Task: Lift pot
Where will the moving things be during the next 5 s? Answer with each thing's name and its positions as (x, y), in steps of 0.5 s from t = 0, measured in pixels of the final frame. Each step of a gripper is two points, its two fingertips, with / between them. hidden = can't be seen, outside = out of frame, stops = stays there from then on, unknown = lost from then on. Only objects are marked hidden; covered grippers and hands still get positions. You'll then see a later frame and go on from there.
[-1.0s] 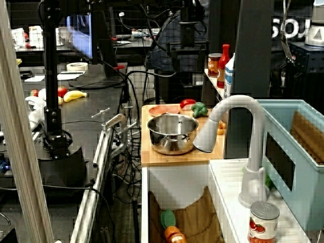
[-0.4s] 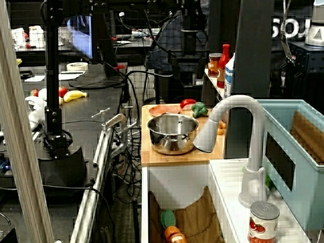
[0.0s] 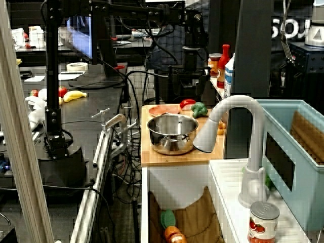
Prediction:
steel pot: (173, 134) (173, 134) (173, 134) (173, 134) (173, 134) (173, 134) (173, 134) (173, 134) (169, 134) (166, 134) (163, 134)
black robot gripper: (177, 95)/(199, 96) (177, 96)/(199, 97) (185, 107)/(206, 108) (185, 112)/(206, 115) (185, 118)/(207, 120) (188, 116)/(210, 118) (184, 125)/(204, 127) (184, 121)/(204, 124) (178, 125)/(197, 128) (174, 128)/(193, 131) (177, 129)/(189, 132)

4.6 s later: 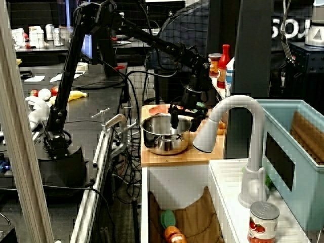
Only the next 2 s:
steel pot: (166, 134) (162, 134) (158, 133) (157, 130) (157, 130)
black robot gripper: (174, 129)/(193, 132) (178, 130)/(188, 132) (179, 126)/(185, 128) (176, 119)/(184, 121) (176, 119)/(183, 121)

